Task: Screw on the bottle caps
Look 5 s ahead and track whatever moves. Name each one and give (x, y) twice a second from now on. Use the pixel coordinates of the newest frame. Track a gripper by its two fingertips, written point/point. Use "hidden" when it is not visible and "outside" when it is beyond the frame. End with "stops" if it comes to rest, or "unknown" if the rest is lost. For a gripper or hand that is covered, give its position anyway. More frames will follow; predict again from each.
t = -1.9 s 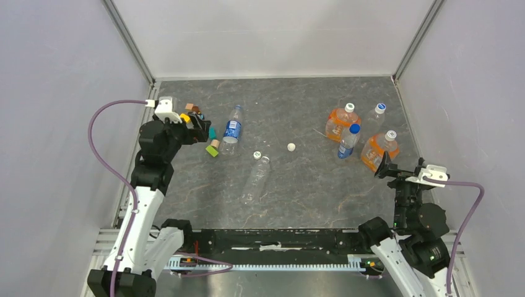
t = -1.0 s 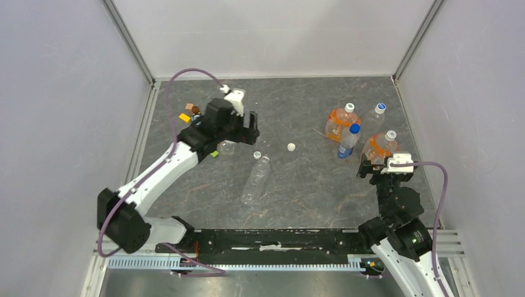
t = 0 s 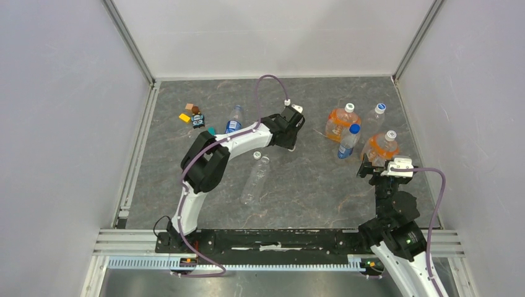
white bottle cap with blue top: (291, 147) (291, 147) (291, 146) (289, 139) (291, 136) (294, 137) (296, 139) (299, 141) (300, 142) (300, 147) (302, 153)
robot's left gripper: (282, 142)/(291, 145) (287, 145)/(288, 145) (287, 147)/(287, 147) (285, 135)/(285, 135) (289, 134)/(289, 134) (293, 135)/(293, 135) (297, 138)/(297, 138) (299, 139)/(299, 139) (299, 140)/(300, 139) (272, 143)/(286, 141) (240, 152)/(263, 154)
robot's right gripper: (366, 153)/(395, 155) (365, 153)/(394, 155) (357, 152)/(386, 149) (326, 151)/(349, 133) (299, 163)/(309, 138) (298, 156)/(306, 136) (297, 149)/(304, 131) (297, 147)/(302, 134) (298, 145)/(301, 137) (298, 148)/(301, 139) (301, 157)/(304, 150)

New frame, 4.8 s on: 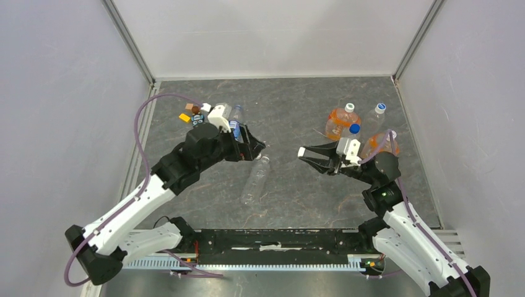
white bottle cap with blue top: (301, 152) (303, 155) (304, 156) (306, 155) (308, 153) (302, 153) (290, 158) (282, 159) (279, 161) (278, 165) (278, 166)
clear unlabelled plastic bottle: (256, 180) (256, 180) (255, 177) (253, 168) (251, 158) (251, 154) (253, 162) (253, 163) (253, 164) (252, 167) (252, 169)
robot's left gripper: (243, 144)/(264, 144) (241, 170)/(263, 175) (245, 176)/(263, 183) (249, 177)/(261, 182) (247, 151)/(260, 160) (252, 150)/(260, 164) (254, 152)/(260, 167) (253, 154)/(259, 169) (253, 156)/(258, 171) stops
robot's right gripper: (300, 154)/(303, 147) (303, 160)/(305, 153) (303, 159)/(306, 152) (304, 161)/(307, 154) (307, 157)/(310, 150) (304, 153)/(306, 146) (290, 162)/(291, 154) (283, 162)/(284, 154) (280, 163)/(281, 155) (279, 167)/(280, 159) (280, 170)/(280, 162)

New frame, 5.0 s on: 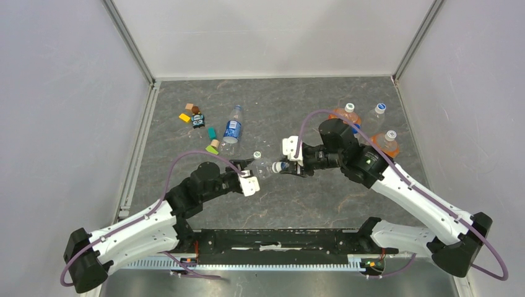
white bottle cap with blue top: (278, 167) (279, 169) (277, 168) (274, 166) (272, 165) (272, 164) (272, 161) stops
robot's right gripper: (280, 170)/(280, 162) (280, 173)/(280, 165) (278, 172)/(278, 164) (275, 169)/(277, 162) (274, 166)/(277, 162) (273, 162)/(278, 161) (272, 159)/(277, 157) (272, 161)/(274, 156) (273, 158)/(276, 152) (273, 161)/(275, 156) (272, 157)/(275, 153)

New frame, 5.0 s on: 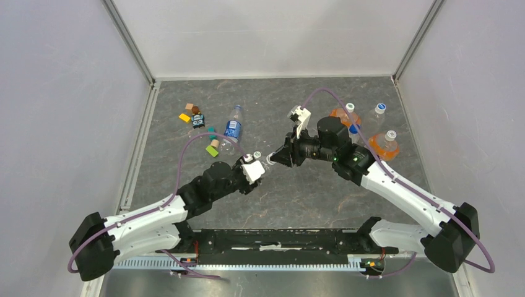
white bottle cap with blue top: (271, 158) (270, 158) (270, 158) (272, 162) (274, 165) (275, 164) (279, 161) (283, 158) (283, 158) (283, 165) (284, 168)
clear unlabelled plastic bottle: (250, 171) (250, 170) (249, 170) (249, 172) (250, 175) (251, 175) (254, 174) (259, 172) (261, 173) (263, 177) (263, 179)
robot's left gripper: (256, 164)/(263, 177) (253, 162)/(261, 175) (250, 161)/(257, 174) (247, 160)/(253, 172) (249, 163)/(255, 175) (251, 162)/(258, 175) (257, 159)/(265, 172) (262, 162)/(269, 175) (268, 165)/(273, 178) (275, 172)/(277, 186) (276, 175)/(277, 190)
robot's right gripper: (272, 157)/(275, 153) (272, 154)/(276, 151) (271, 155)/(276, 155) (273, 159)/(278, 161) (276, 162)/(280, 166) (278, 160)/(282, 164) (281, 151)/(291, 161) (282, 140)/(303, 140) (287, 156)/(301, 131) (287, 171)/(288, 149) (285, 173)/(284, 157)

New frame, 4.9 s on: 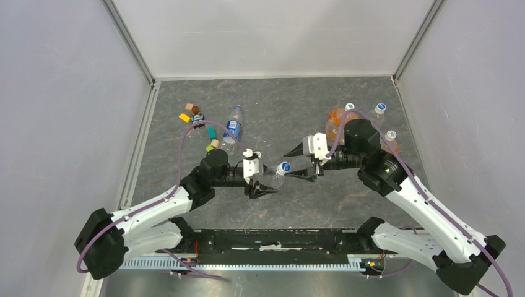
clear unlabelled plastic bottle: (263, 179) (263, 179) (263, 174) (257, 171) (250, 167) (256, 170) (262, 175) (263, 180) (263, 180) (257, 178) (250, 174)
robot's left gripper: (276, 174)/(277, 190) (276, 175)/(277, 190) (272, 167)/(276, 181) (259, 160)/(266, 174) (254, 157)/(260, 170) (256, 156)/(263, 170) (270, 168)/(272, 183) (273, 175)/(273, 191) (273, 176)/(273, 191) (265, 169)/(268, 184) (253, 165)/(257, 178)
robot's right gripper: (285, 173)/(284, 156) (283, 172)/(282, 162) (281, 162)/(281, 154) (281, 156)/(285, 152) (280, 157)/(285, 156) (287, 146)/(301, 132) (294, 173)/(296, 148) (293, 182)/(291, 163) (290, 178)/(288, 169) (285, 171)/(286, 164) (281, 173)/(284, 171)

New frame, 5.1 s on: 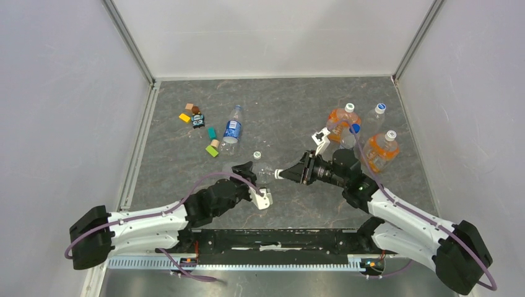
white bottle cap with blue top: (279, 174) (280, 172) (286, 174) (289, 187) (289, 189) (289, 191) (287, 187) (281, 183) (277, 179) (282, 181) (285, 189)
clear unlabelled plastic bottle: (249, 173) (250, 170) (256, 175) (259, 185) (259, 187) (259, 188) (257, 185) (250, 178) (246, 173) (252, 177) (255, 184)
robot's left gripper: (253, 163)/(256, 175) (253, 159)/(257, 172) (260, 165)/(262, 180) (265, 180)/(265, 195) (267, 183)/(266, 198) (267, 184)/(267, 199) (264, 179)/(264, 194) (253, 169)/(255, 182) (250, 164)/(251, 176) (255, 167)/(255, 181) (261, 180)/(260, 195)
robot's right gripper: (281, 172)/(284, 171) (283, 167)/(290, 164) (292, 171)/(300, 153) (297, 191)/(297, 172) (296, 196)/(294, 181) (293, 198)/(291, 186) (290, 190)/(289, 182) (282, 182)/(285, 178) (281, 180)/(283, 179) (288, 185)/(293, 167) (293, 195)/(292, 175)

